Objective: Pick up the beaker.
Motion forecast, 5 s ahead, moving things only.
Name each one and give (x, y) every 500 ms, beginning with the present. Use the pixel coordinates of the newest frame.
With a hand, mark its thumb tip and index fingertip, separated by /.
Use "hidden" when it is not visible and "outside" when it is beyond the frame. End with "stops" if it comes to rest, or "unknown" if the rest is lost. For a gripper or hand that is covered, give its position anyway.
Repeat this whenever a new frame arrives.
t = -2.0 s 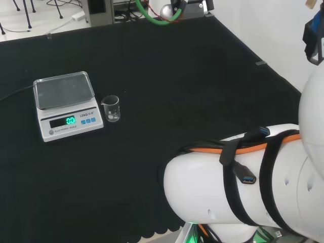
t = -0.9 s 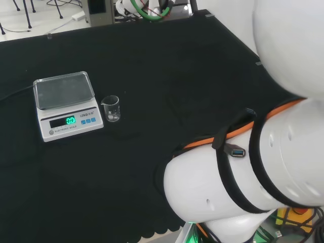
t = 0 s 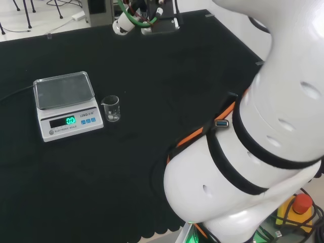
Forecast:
robot hand: (119, 30)/(146, 31) (114, 42)/(138, 40) (111, 51)/(134, 49) (110, 61)/(132, 58) (107, 71)/(128, 65) (107, 80)/(126, 72) (106, 88)/(125, 78) (102, 98)/(124, 86) (105, 107)/(126, 102) (105, 109)/(123, 106) (103, 109)/(119, 103)

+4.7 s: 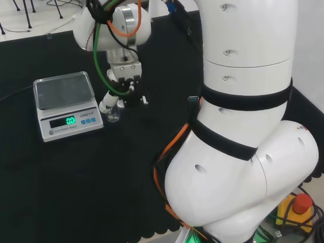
small glass beaker: (111, 108) (111, 108) (111, 108) (112, 108) (112, 107) (112, 106) (112, 106) (112, 107) (112, 107) (112, 103) (110, 94)
robot hand: (104, 108)/(121, 104) (103, 109)/(118, 102) (103, 110)/(116, 101) (105, 112)/(118, 102) (109, 109)/(119, 102) (109, 107)/(119, 101) (107, 102)/(117, 97) (107, 105)/(117, 98) (107, 107)/(117, 99) (107, 105)/(116, 97) (105, 95)/(116, 87)

